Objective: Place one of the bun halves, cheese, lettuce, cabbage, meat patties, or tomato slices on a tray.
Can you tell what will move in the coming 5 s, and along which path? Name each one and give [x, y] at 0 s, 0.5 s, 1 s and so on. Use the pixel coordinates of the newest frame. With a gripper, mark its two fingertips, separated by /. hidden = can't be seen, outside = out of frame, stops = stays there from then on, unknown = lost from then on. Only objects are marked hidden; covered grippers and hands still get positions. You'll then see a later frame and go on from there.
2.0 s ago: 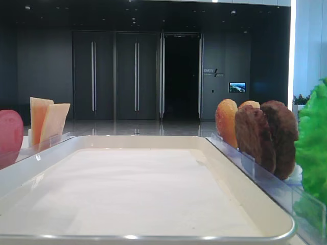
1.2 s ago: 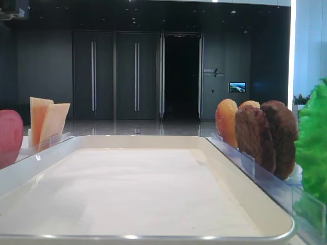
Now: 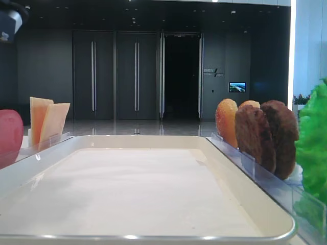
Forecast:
toasted bun half: hidden hidden [35, 56] [59, 85] [98, 133] [129, 173] [124, 178] [106, 207] stops
robot's left gripper: outside outside outside [89, 92]/[103, 78] [135, 137]/[148, 125] [140, 173]/[153, 162] [123, 187]/[164, 154] [68, 227]/[128, 193] [47, 121]/[96, 98] outside outside

